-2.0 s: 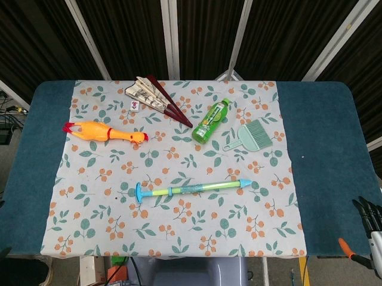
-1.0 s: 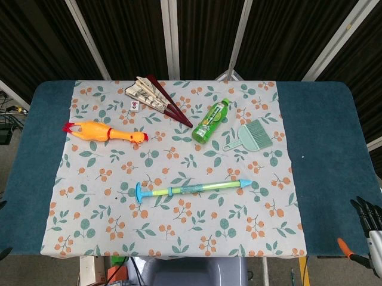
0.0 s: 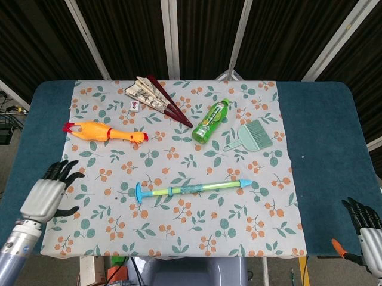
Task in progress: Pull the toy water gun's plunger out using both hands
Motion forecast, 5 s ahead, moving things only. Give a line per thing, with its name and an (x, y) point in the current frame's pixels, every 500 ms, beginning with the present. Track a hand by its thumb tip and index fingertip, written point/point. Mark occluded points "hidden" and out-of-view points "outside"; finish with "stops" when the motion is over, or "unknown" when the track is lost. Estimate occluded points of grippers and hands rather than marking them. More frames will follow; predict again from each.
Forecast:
blue and green toy water gun: (192, 188) (192, 188) (192, 188) (192, 188) (191, 189) (184, 192) (183, 192) (186, 194) (188, 194) (189, 195) (191, 198)
left robot hand: (79, 207)/(84, 175) (125, 199)/(129, 179) (150, 196)/(153, 183) (151, 198)/(154, 187) (146, 197)/(148, 188) (137, 192)/(138, 184) (135, 192)/(137, 185) (139, 194)/(141, 187) (142, 194)/(143, 187) (142, 195)/(144, 188) (144, 196)/(145, 189)
right robot hand: (332, 240)/(342, 200) (333, 240)/(343, 201) (333, 241)/(343, 201) (333, 241)/(343, 201) (333, 241)/(343, 201) (333, 241)/(344, 201) (303, 220)/(310, 181) (264, 212)/(262, 174) (242, 210)/(238, 177) (240, 208)/(237, 187) (242, 208)/(238, 196)

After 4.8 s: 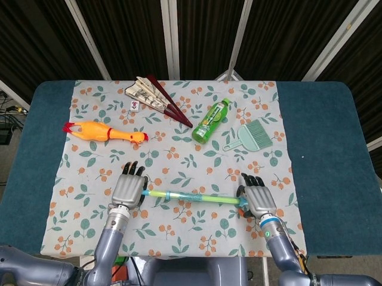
blue and green toy water gun: (190, 197) (192, 198) (192, 198) (193, 196) (195, 193) (193, 189) (190, 187) (187, 186) (181, 185) stops
left robot hand: (143, 196)/(145, 189) (144, 196)/(146, 190) (144, 197)/(145, 190) (141, 198)/(143, 190) (135, 197)/(136, 189) (122, 192)/(123, 185) (110, 189)/(109, 182) (99, 188)/(99, 181) (92, 189)/(92, 181) (93, 194)/(95, 166) (92, 197)/(93, 157)
right robot hand: (242, 207)/(238, 195) (242, 208)/(238, 197) (243, 208)/(239, 197) (247, 203)/(245, 192) (255, 198)/(255, 186) (263, 195)/(264, 183) (269, 194)/(270, 181) (274, 192)/(275, 180) (281, 189)/(284, 178) (282, 188)/(285, 163) (282, 189)/(285, 156)

